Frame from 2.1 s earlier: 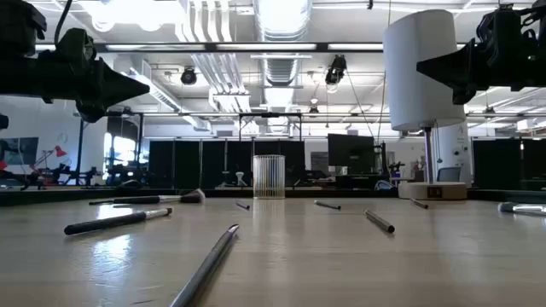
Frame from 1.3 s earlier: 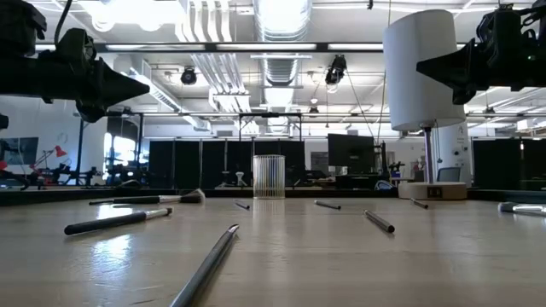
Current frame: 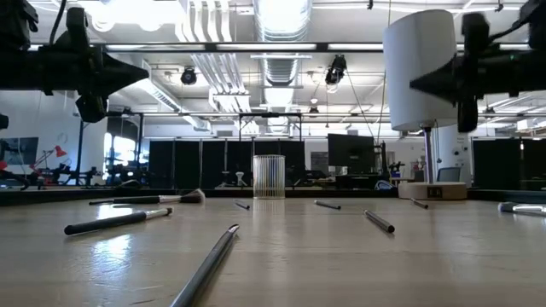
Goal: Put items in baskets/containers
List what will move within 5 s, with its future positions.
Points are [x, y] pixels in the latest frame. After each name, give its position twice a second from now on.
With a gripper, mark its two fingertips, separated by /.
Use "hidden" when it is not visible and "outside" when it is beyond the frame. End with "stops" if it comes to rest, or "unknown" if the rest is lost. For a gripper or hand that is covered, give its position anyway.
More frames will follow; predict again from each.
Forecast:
small thin makeup brush: [419, 203] [419, 203] [419, 203] [419, 203] [419, 203] [410, 196] [364, 156] [301, 119] [271, 137] [267, 160] [265, 171]
robot's left gripper: [149, 81]/[149, 81] [149, 87]/[149, 87] [149, 94]/[149, 94] [149, 101]/[149, 101] [149, 102]/[149, 102] [148, 102]/[148, 102] [148, 103]/[148, 103] [148, 103]/[148, 103] [147, 106]/[147, 106] [146, 108]/[146, 108] [147, 115]/[147, 115]
robot's right gripper: [408, 88]/[408, 89] [393, 137]/[393, 137] [388, 179]/[390, 180] [397, 181]/[415, 183] [410, 203]/[422, 203] [408, 205]/[409, 205] [349, 148]/[350, 148] [298, 87]/[298, 87] [261, 120]/[261, 120] [261, 141]/[261, 141] [260, 145]/[264, 147]

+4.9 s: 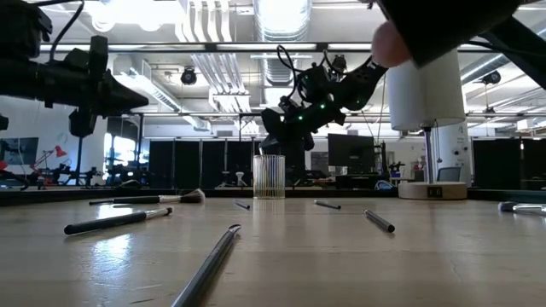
large fluffy makeup brush: [160, 199] [160, 199] [160, 199] [160, 199] [160, 199] [160, 199] [151, 194] [214, 108] [236, 119] [257, 130] [269, 141]
robot's left gripper: [147, 114]/[147, 114] [148, 115]/[148, 115] [158, 124]/[158, 124] [175, 151]/[176, 150] [191, 181]/[201, 178] [188, 202]/[197, 201] [187, 192]/[187, 192] [232, 92]/[232, 92] [259, 72]/[259, 72] [271, 103]/[271, 103] [273, 114]/[273, 114]
robot's right gripper: [261, 146]/[263, 147] [265, 114]/[267, 115] [276, 89]/[276, 89] [313, 80]/[313, 80] [324, 85]/[324, 85] [324, 84]/[324, 84] [324, 84]/[324, 84] [324, 84]/[324, 84] [323, 80]/[323, 80] stops

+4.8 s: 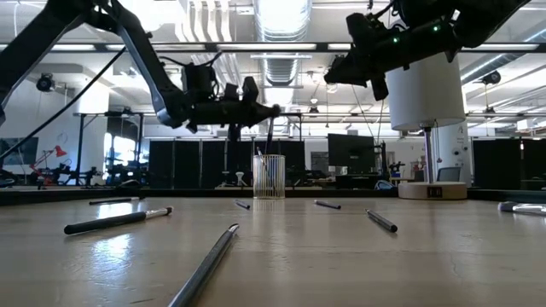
large fluffy makeup brush: [270, 136] [267, 147] [265, 154] [266, 157] [267, 163] [271, 168] stops
robot's left gripper: [273, 112]/[273, 112] [272, 123]/[272, 123] [270, 133]/[270, 133] [271, 135]/[271, 135] [269, 139]/[269, 139] [267, 140]/[270, 137] [248, 126]/[248, 125] [192, 134]/[192, 134] [147, 166]/[150, 165] [140, 190]/[148, 189] [139, 199]/[146, 198]
robot's right gripper: [324, 80]/[324, 80] [324, 80]/[324, 80] [324, 80]/[324, 80] [324, 80]/[324, 80] [324, 80]/[324, 80] [324, 80]/[324, 80] [324, 81]/[324, 81] [323, 83]/[323, 83] [316, 65]/[316, 65] [290, 73]/[290, 73] [275, 71]/[275, 71]

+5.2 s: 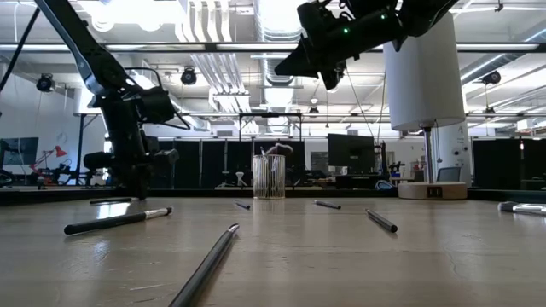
slim black makeup brush: [118, 200] [134, 172] [174, 119] [211, 80] [238, 95] [265, 110] [272, 126] [274, 131] [271, 140] [267, 161] [268, 173]
robot's left gripper: [141, 199]/[143, 198] [161, 163]/[161, 163] [189, 78]/[189, 78] [219, 61]/[219, 61] [251, 67]/[251, 67] [271, 87]/[271, 87] [276, 102]/[276, 102] [274, 110]/[274, 110] [275, 120]/[275, 120] [270, 136]/[271, 135] [256, 126]/[259, 123]
robot's right gripper: [275, 71]/[275, 71] [276, 70]/[276, 70] [278, 64]/[278, 64] [286, 44]/[286, 44] [303, 25]/[303, 25] [311, 27]/[311, 27] [313, 29]/[313, 29] [314, 30]/[314, 30] [314, 32]/[314, 32] [314, 33]/[314, 33] [319, 46]/[319, 46]

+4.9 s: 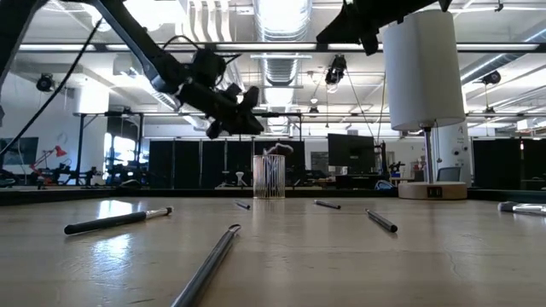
thick makeup brush with silver ferrule: [531, 208] [531, 208] [531, 208] [531, 208] [531, 208] [527, 205] [507, 191] [425, 138] [332, 45] [285, 7] [270, 4]
robot's left gripper: [259, 132]/[262, 129] [242, 104]/[242, 104] [213, 110]/[213, 110] [195, 115]/[195, 115] [195, 118]/[195, 118] [194, 118]/[194, 118] [192, 122]/[192, 122] [204, 97]/[204, 96] [240, 22]/[238, 4] outside outside
robot's right gripper: [317, 41]/[317, 41] [325, 63]/[325, 64] [353, 112]/[353, 112] [447, 139]/[447, 139] [505, 174]/[520, 176] [502, 209]/[526, 212] [482, 200]/[484, 200] [394, 128]/[394, 128] [305, 8]/[305, 9] outside outside

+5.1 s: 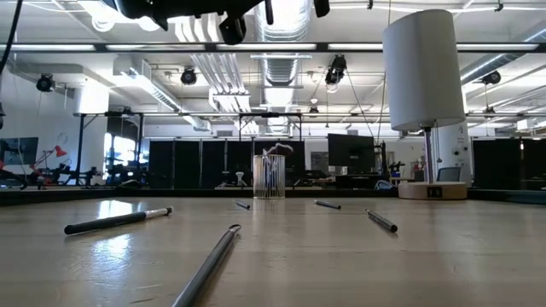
thick makeup brush with silver ferrule: [268, 3] [260, 49] [263, 95] [267, 140] [269, 170] stops
robot's left gripper: outside [263, 40]/[264, 38] [267, 107]/[268, 106] [273, 135]/[274, 135] [269, 143]/[273, 140] [251, 101]/[251, 100] [208, 117]/[208, 117] [110, 132]/[110, 132] [15, 171]/[32, 169] outside outside
robot's right gripper: outside outside outside outside outside [309, 9]/[309, 9] [323, 52]/[323, 52] [336, 62]/[336, 62] stops

